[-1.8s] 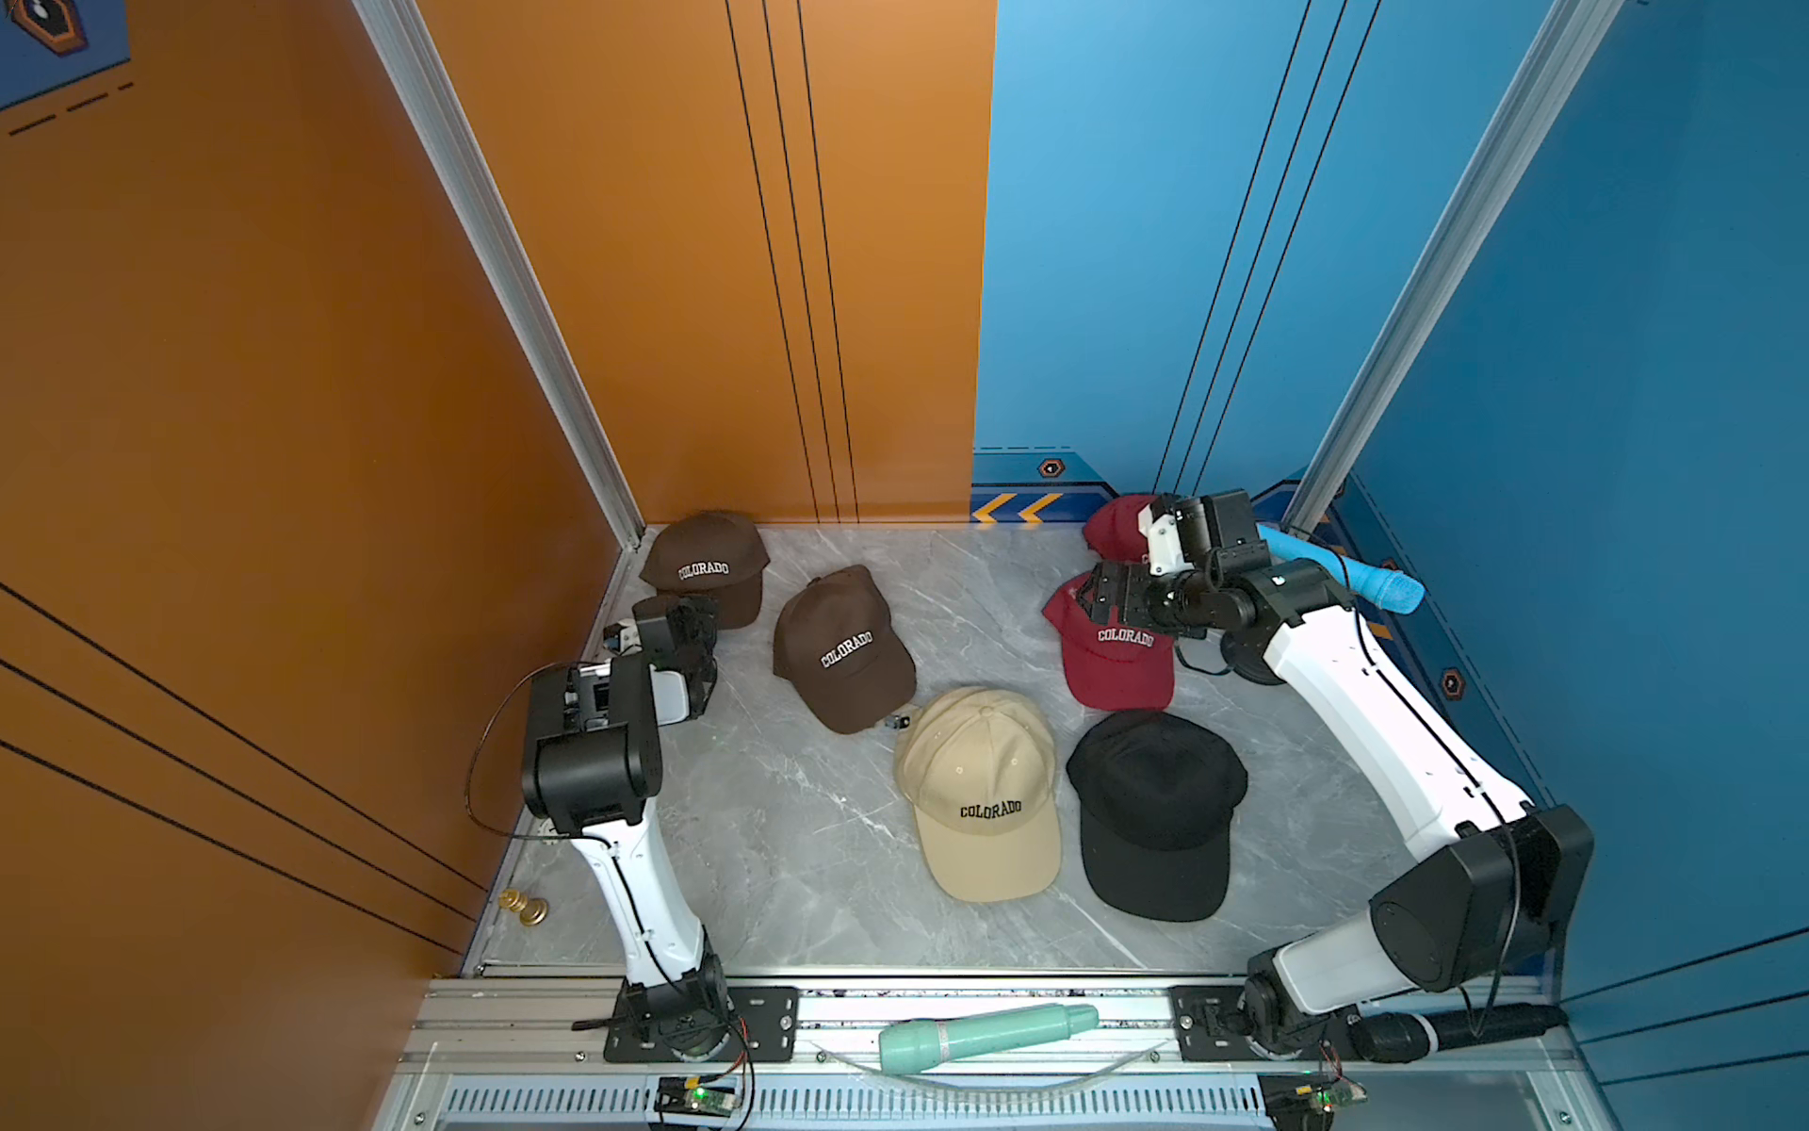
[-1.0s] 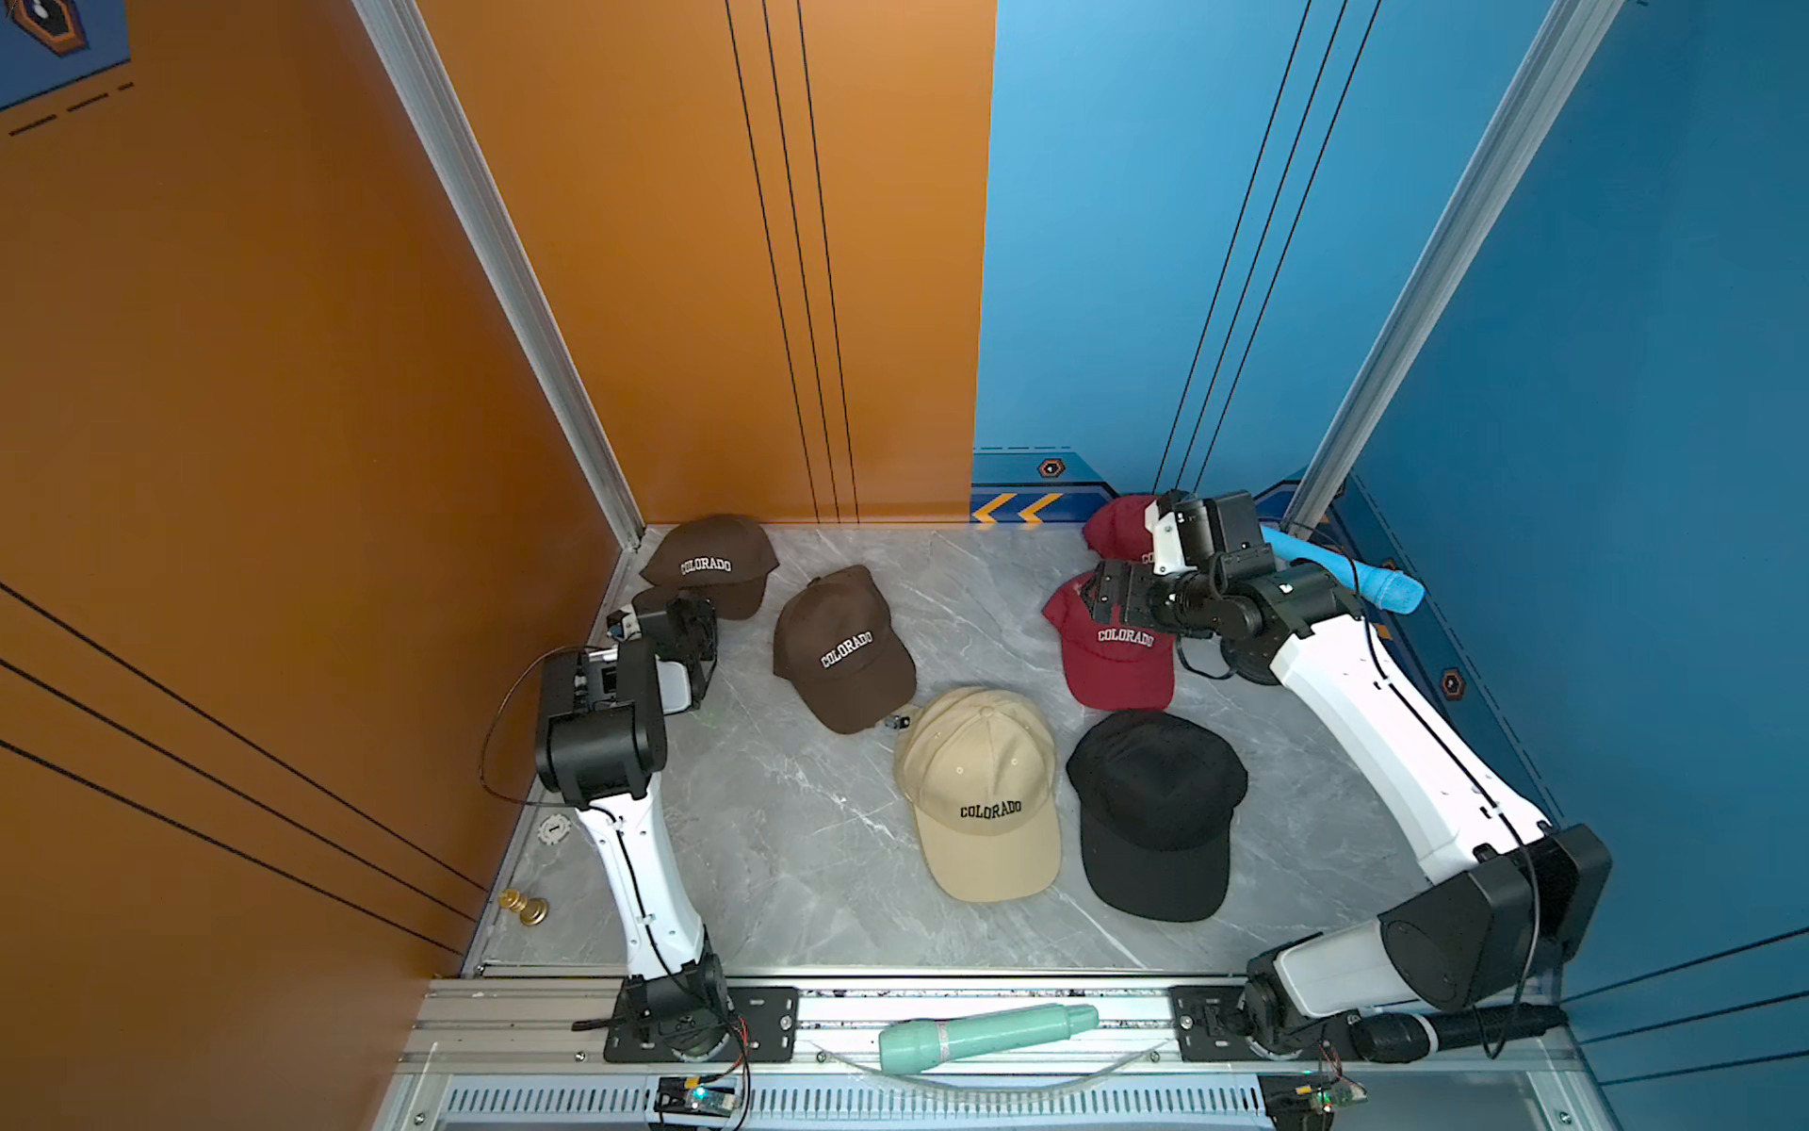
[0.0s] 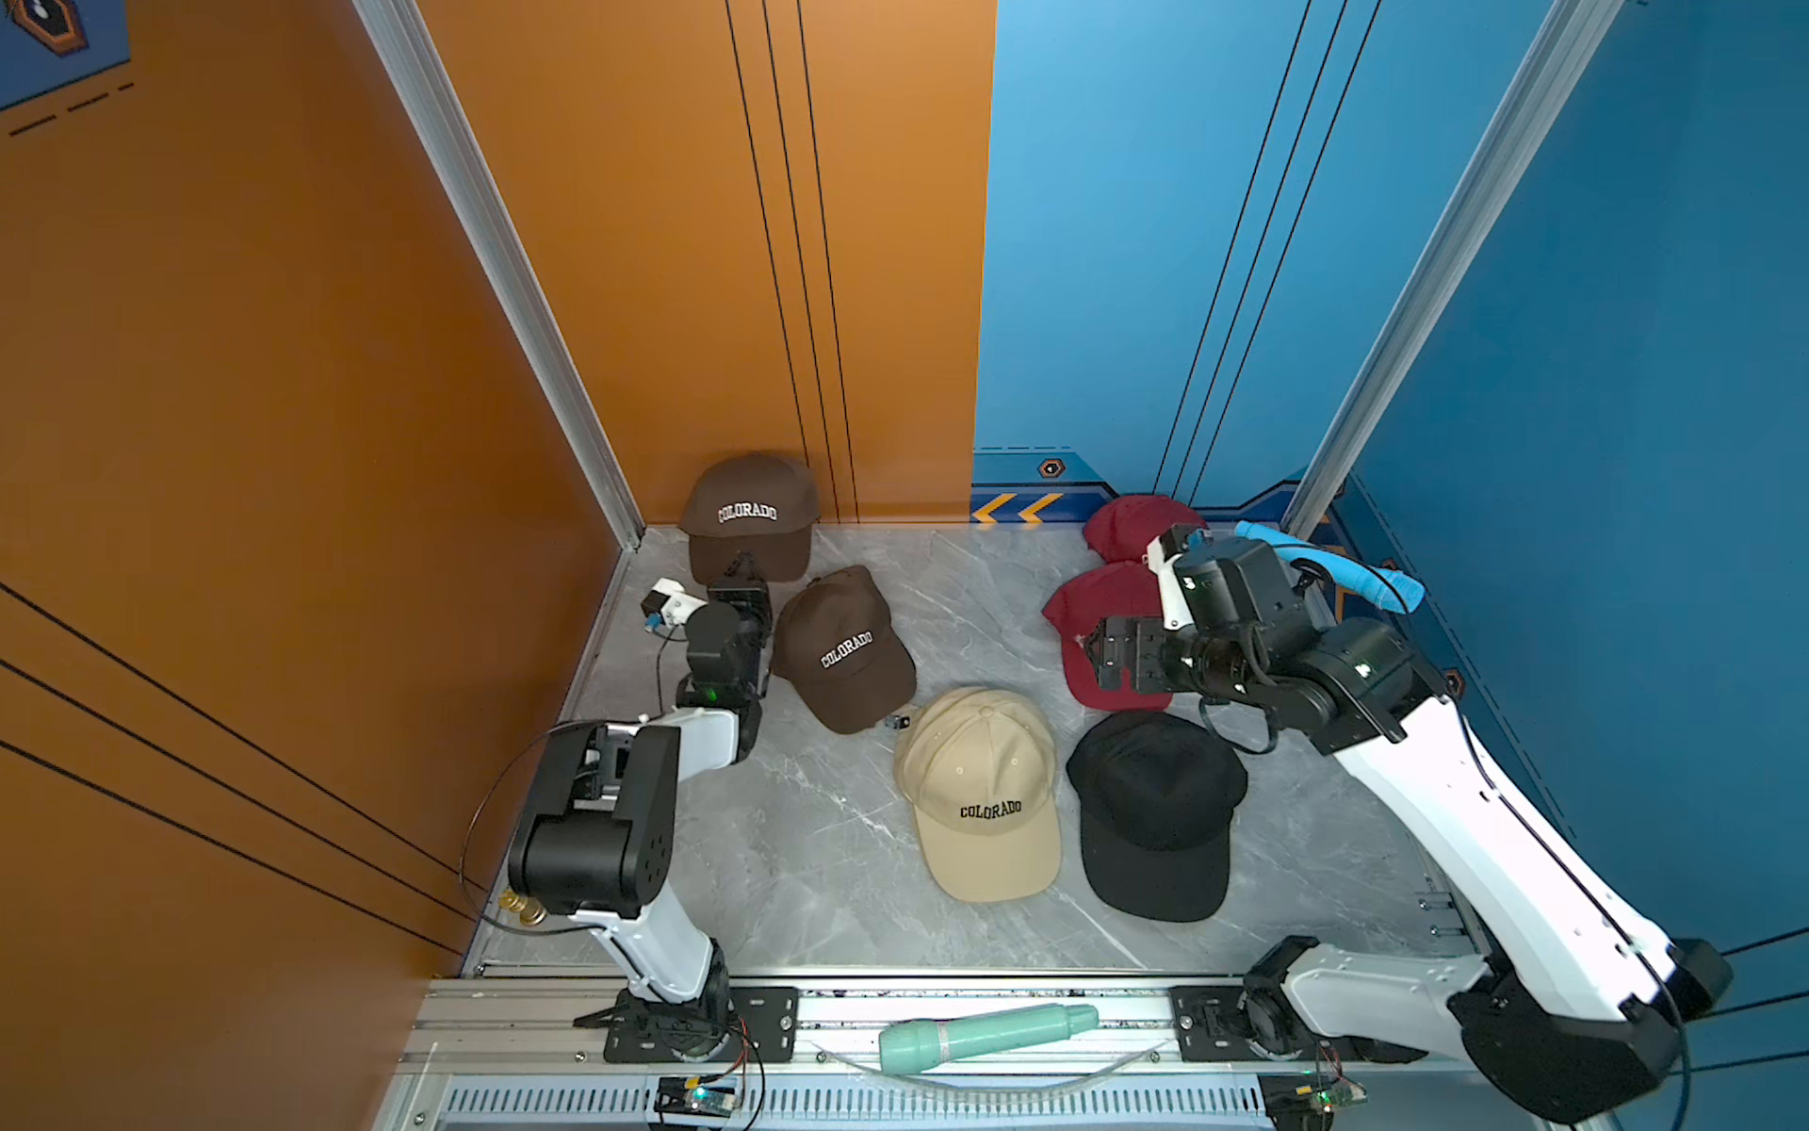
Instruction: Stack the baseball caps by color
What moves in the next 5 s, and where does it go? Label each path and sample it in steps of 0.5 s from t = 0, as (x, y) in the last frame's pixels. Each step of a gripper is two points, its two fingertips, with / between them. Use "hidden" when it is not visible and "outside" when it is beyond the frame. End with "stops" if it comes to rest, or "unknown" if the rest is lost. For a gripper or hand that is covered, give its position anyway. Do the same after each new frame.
brown Colorado cap: (749, 517) (830, 590) (838, 591) (845, 617) (845, 632) (854, 646) (868, 653) (869, 654) (871, 656) (864, 647) (841, 635)
tan Colorado cap: (981, 792) (981, 792) (981, 792) (981, 792) (983, 794) (992, 801) (1003, 811) (1014, 815) (1030, 824) stops
robot's left gripper: (749, 553)/(749, 552) (835, 633)/(835, 632) (884, 625)/(884, 624) (873, 647)/(873, 645) (878, 674)/(870, 643) (901, 672)/(894, 635) (911, 685)/(908, 646) (940, 684)/(933, 645) (974, 700)/(966, 649) (986, 638)/(971, 583) (995, 640)/(985, 583)
robot's right gripper: (1088, 644)/(1169, 644) (1164, 690)/(1245, 695) (1184, 741)/(1261, 743) (1188, 751)/(1268, 751) (1188, 751)/(1268, 752) (1188, 750)/(1267, 751) (1180, 748)/(1258, 748) (1179, 756)/(1255, 757) (1175, 754)/(1251, 756) (1167, 736)/(1242, 739) (1149, 708)/(1222, 714)

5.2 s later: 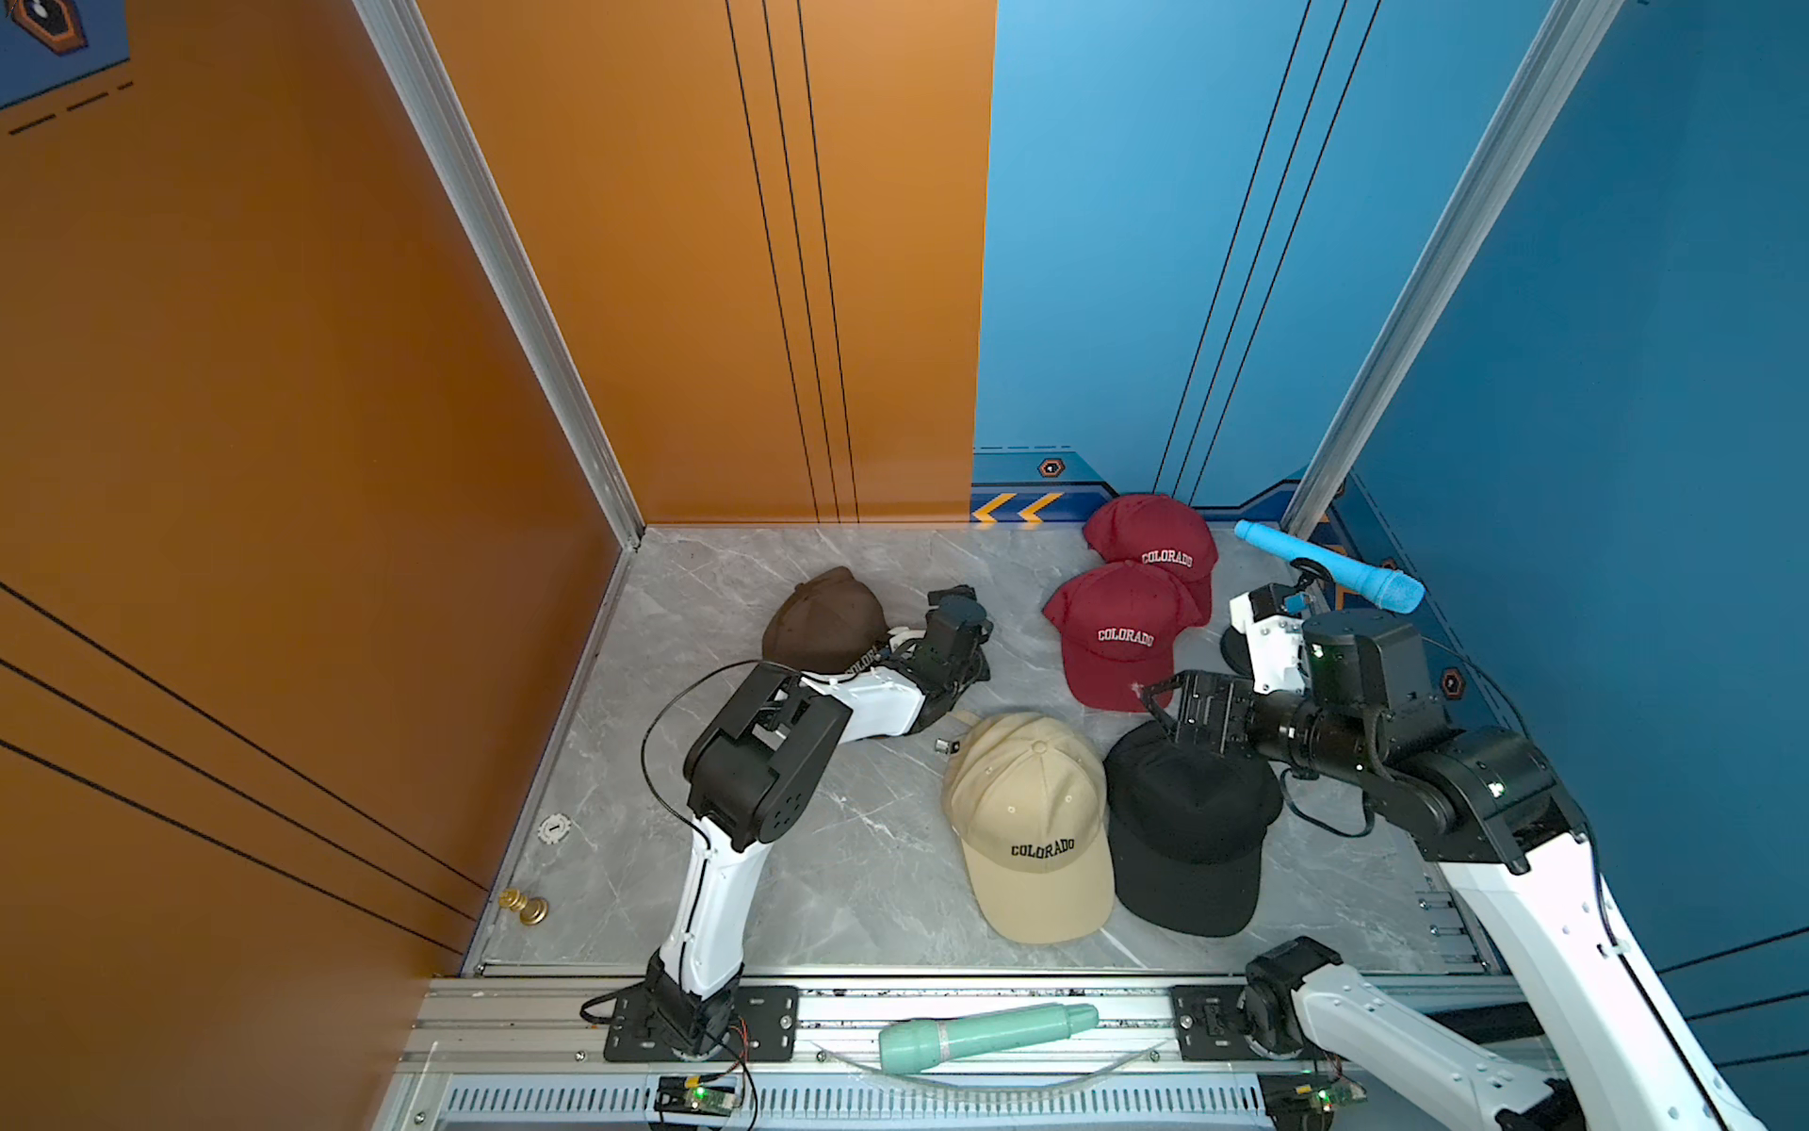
brown Colorado cap: (828, 631) (801, 639) (782, 647) (780, 650) (780, 650) (780, 650) (780, 649) (778, 647) (771, 643) stops
robot's left gripper: (976, 642)/(965, 586) (896, 685)/(884, 626) (829, 697)/(817, 636) (777, 700)/(770, 637) (811, 601)/(858, 557) (887, 652)/(888, 652) (874, 670)/(875, 670) (857, 691)/(858, 691) (830, 703)/(831, 702) (809, 710)/(812, 709) (825, 669)/(892, 648)
robot's right gripper: (1143, 695)/(1215, 703) (1103, 669)/(1172, 678) (1056, 662)/(1125, 666) (1054, 657)/(1125, 661) (1056, 656)/(1128, 660) (1087, 654)/(1158, 661) (1099, 658)/(1169, 667) (1098, 660)/(1167, 669) (1082, 666)/(1152, 673) (1067, 660)/(1139, 666) (1066, 603)/(1139, 615)

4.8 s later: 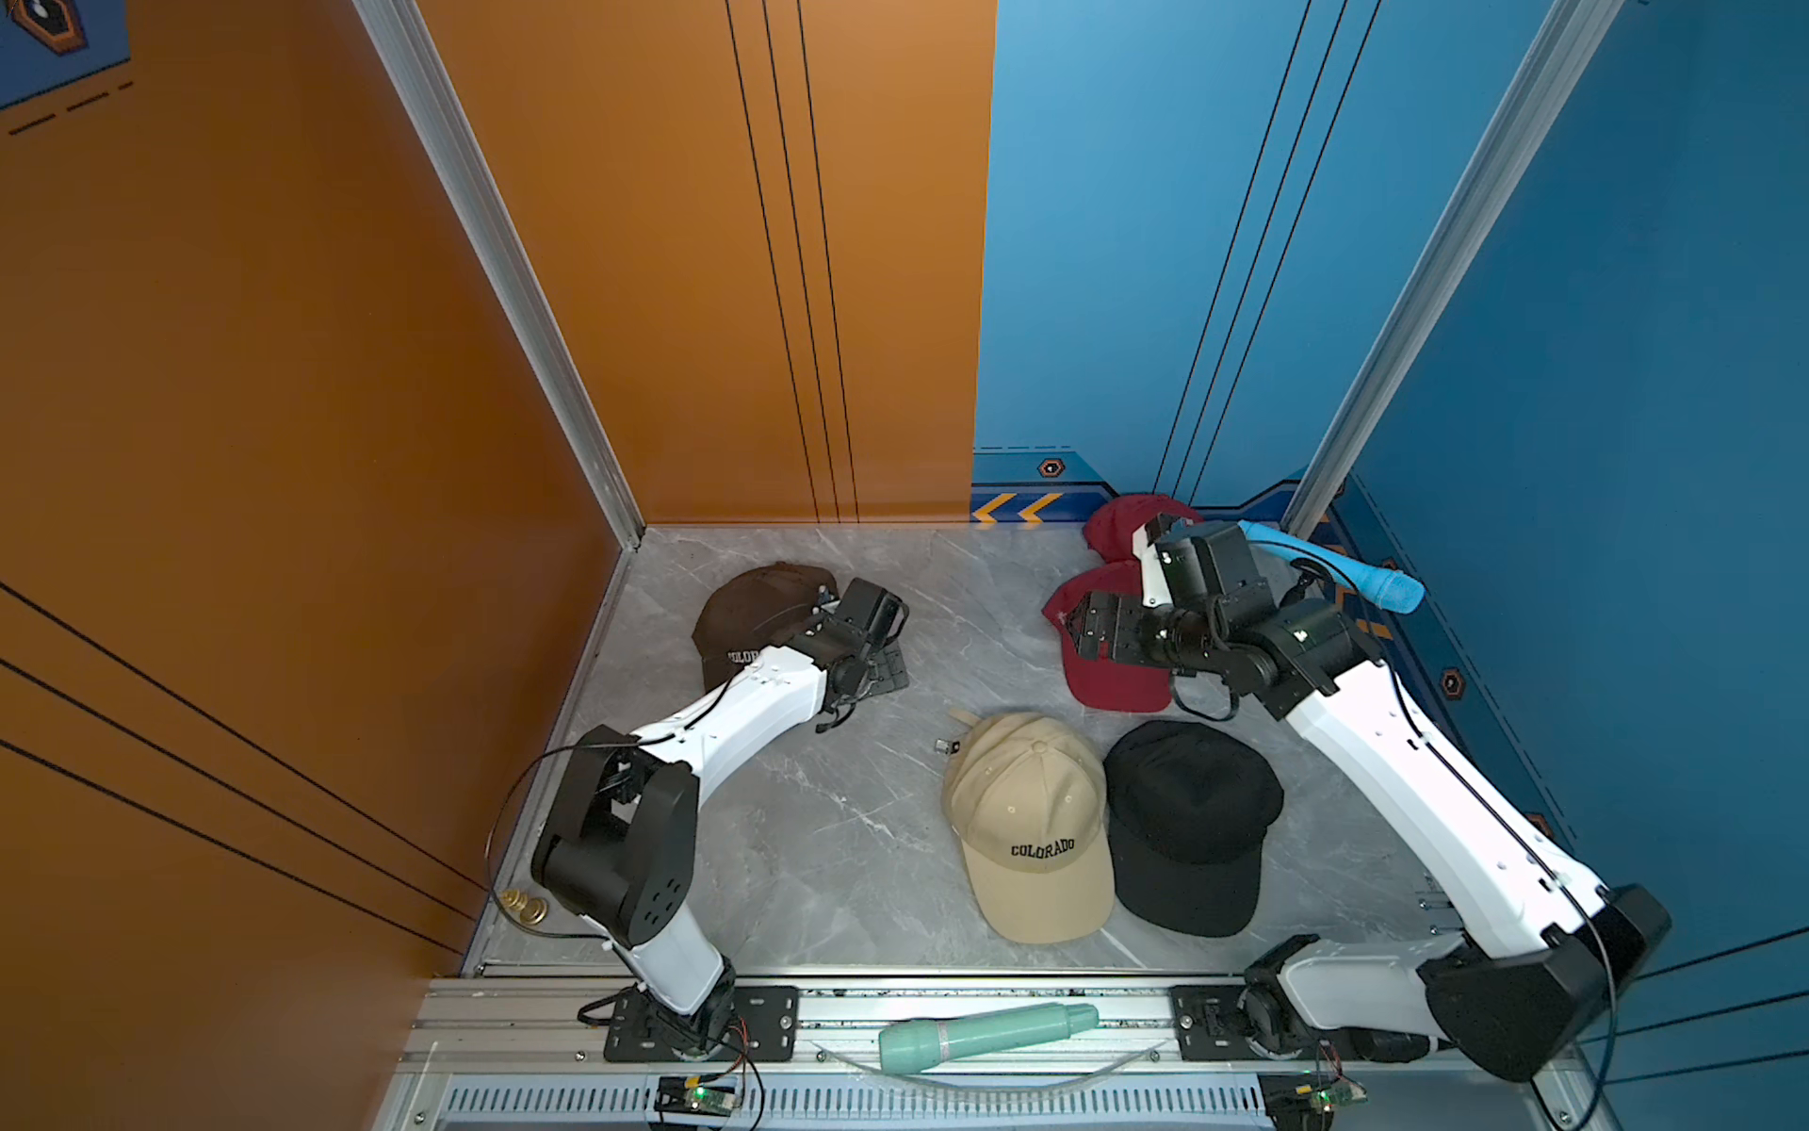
red Colorado cap: (1114, 636) (1114, 636) (1114, 636) (1106, 647) (1062, 659) (1018, 656) (1007, 651) (971, 651) (945, 638) stops
red Colorado cap: (1150, 557) (1150, 557) (1150, 557) (1148, 560) (1136, 565) (1117, 568) (1104, 568) stops
robot's left gripper: (820, 686)/(885, 667) (823, 664)/(892, 647) (788, 667)/(856, 648) (803, 652)/(868, 631) (794, 641)/(858, 617) (759, 646)/(823, 617) (746, 667)/(808, 637) (737, 680)/(800, 648) (732, 684)/(795, 651) (766, 671)/(830, 645) (867, 601)/(934, 592)
robot's right gripper: (1069, 622)/(1142, 632) (1066, 576)/(1128, 588) (1119, 544)/(1183, 565) (1107, 585)/(1166, 609) (1049, 604)/(1104, 628) (994, 581)/(1049, 605) (1050, 628)/(1108, 650) (981, 649)/(1036, 670) (927, 624)/(977, 650) (1016, 565)/(1080, 580) (1087, 538)/(1146, 559)

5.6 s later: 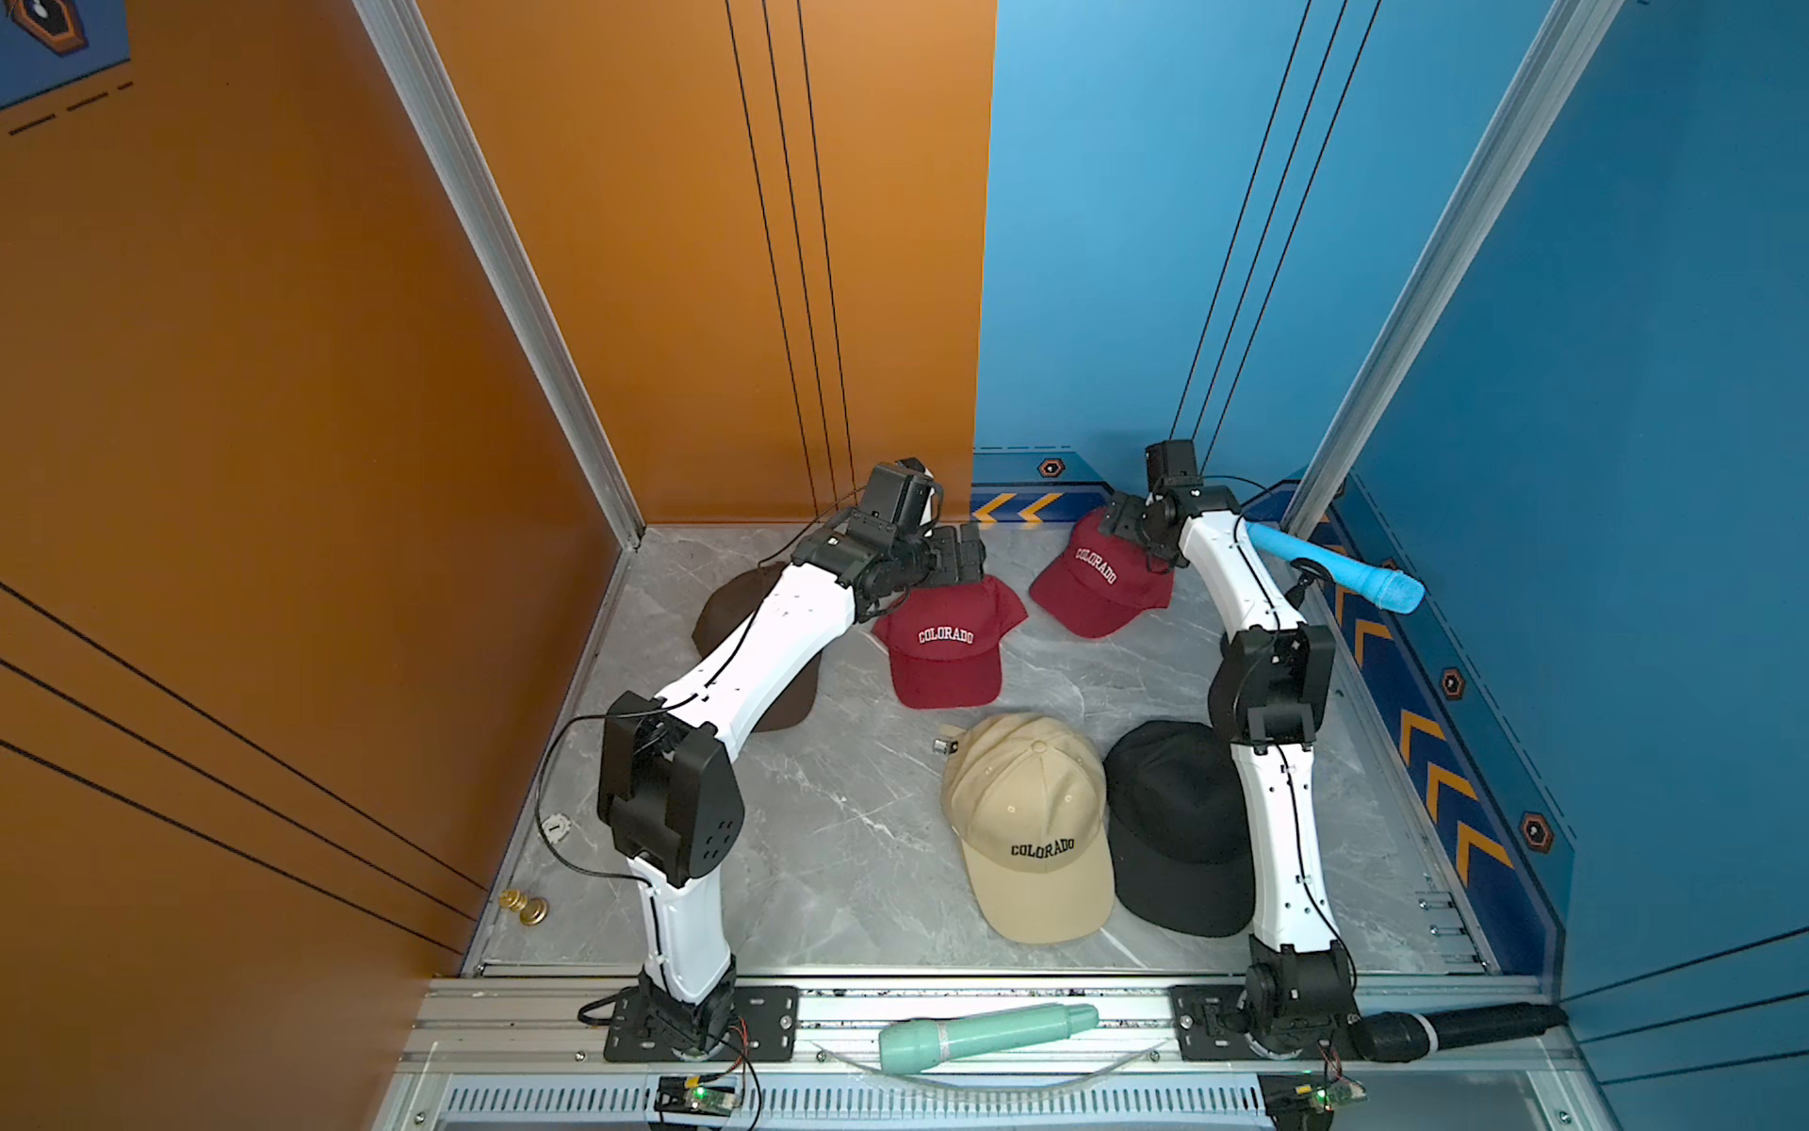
red Colorado cap: (1102, 574) (1097, 576) (1090, 577) (1093, 573) (1081, 570) (1035, 574) (966, 603) (947, 616) stops
robot's left gripper: (920, 560)/(984, 551) (922, 556)/(987, 546) (914, 565)/(979, 556) (909, 561)/(975, 551) (893, 582)/(959, 573) (811, 611)/(879, 595) (761, 627)/(830, 605) (750, 634)/(820, 610) (748, 621)/(817, 596) (757, 601)/(826, 576) (759, 599)/(828, 573)
robot's right gripper: (1110, 522)/(1165, 545) (1089, 537)/(1148, 548) (1100, 541)/(1139, 549) (1111, 545)/(1124, 548) (1120, 516)/(1132, 518) (1045, 535)/(1059, 534) (970, 570)/(984, 565) (937, 593)/(951, 582) (952, 563)/(965, 551) (940, 583)/(952, 570) (934, 594)/(956, 568)

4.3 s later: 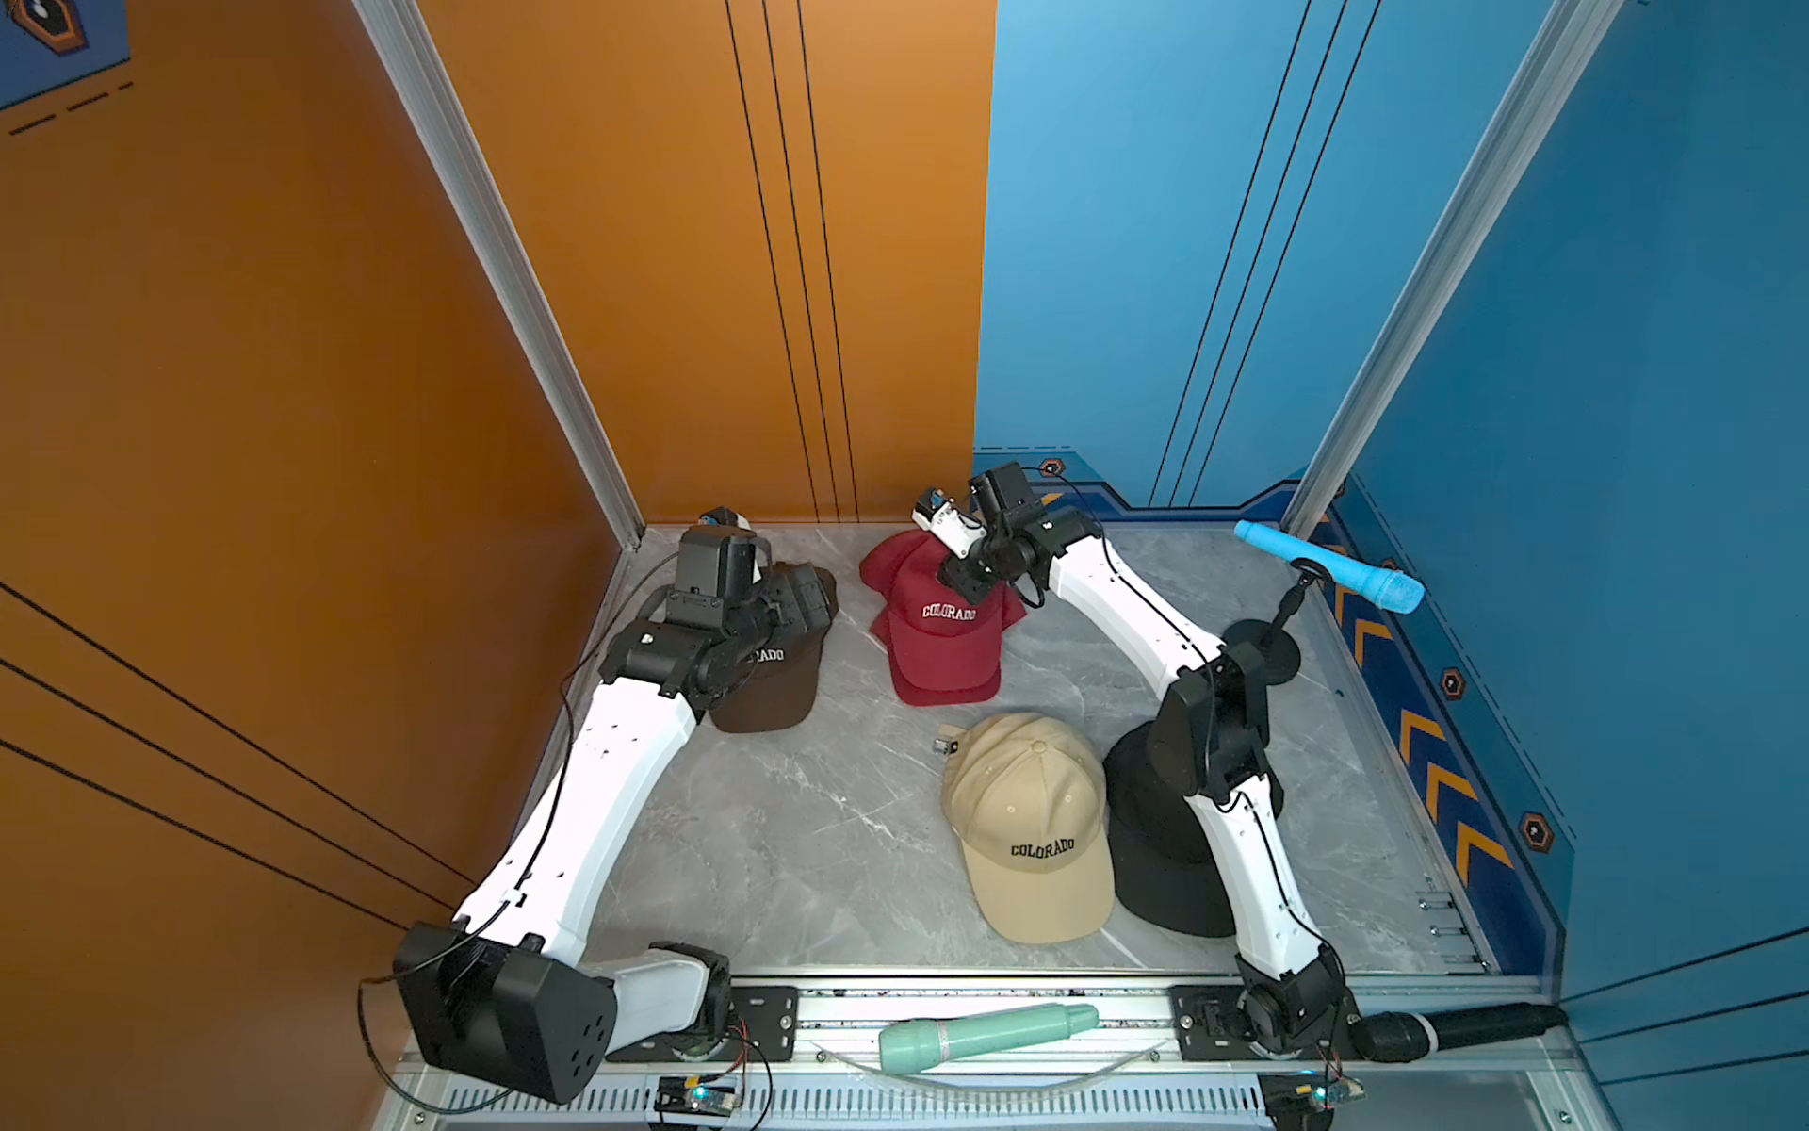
tan Colorado cap: (1029, 826) (1029, 826) (1029, 826) (1029, 826) (1029, 826) (1029, 826) (1029, 826) (993, 843) (978, 845) (975, 845) (954, 838)
robot's left gripper: (753, 612)/(822, 586) (759, 599)/(828, 573) (757, 597)/(826, 572) (758, 602)/(826, 576) (699, 628)/(776, 607) (696, 675)/(772, 654) stops
robot's right gripper: (941, 577)/(953, 564) (938, 590)/(955, 571) (929, 599)/(956, 567) (952, 582)/(986, 558) (993, 550)/(1045, 525) (1030, 723)/(1088, 708) (1027, 768)/(1087, 766) (964, 782)/(1022, 778) (998, 789)/(1057, 782) (1038, 885)/(1093, 870) (969, 896)/(1021, 877)

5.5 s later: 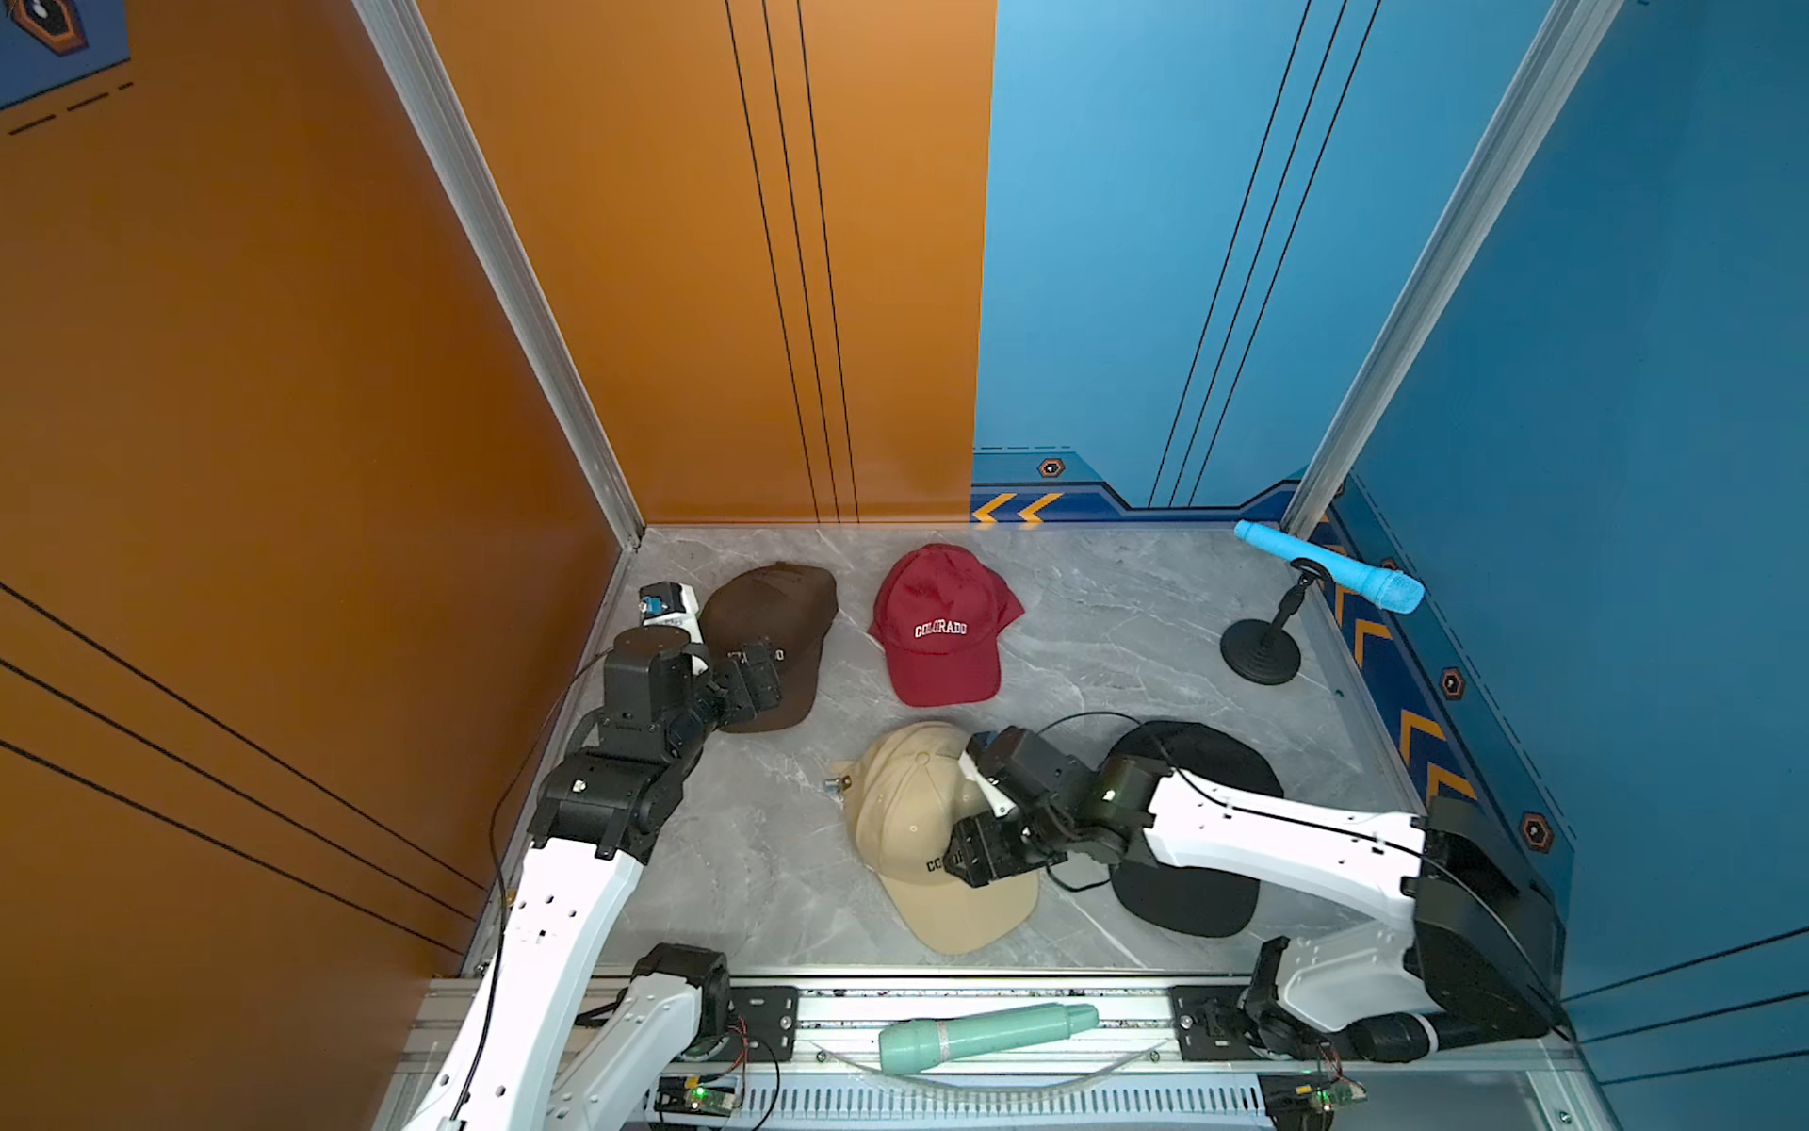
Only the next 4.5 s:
tan Colorado cap: (939, 834) (939, 834) (939, 834) (918, 840) (898, 843) (884, 843) stops
robot's left gripper: (694, 666)/(771, 648) (699, 661)/(775, 641) (703, 660)/(779, 641) (694, 666)/(772, 648) (683, 685)/(761, 665) (675, 698)/(753, 676) (676, 702)/(754, 681) (647, 737)/(729, 724) (667, 708)/(741, 699) (679, 701)/(748, 692)
robot's right gripper: (947, 865)/(994, 852) (1047, 836)/(1057, 834) (1058, 855)/(1065, 853) (1014, 881)/(1021, 878) (981, 906)/(988, 902) (965, 919)/(976, 912) (1039, 759)/(1104, 735) (1165, 686)/(1240, 692) (1196, 668)/(1267, 683) (1198, 661)/(1265, 677)

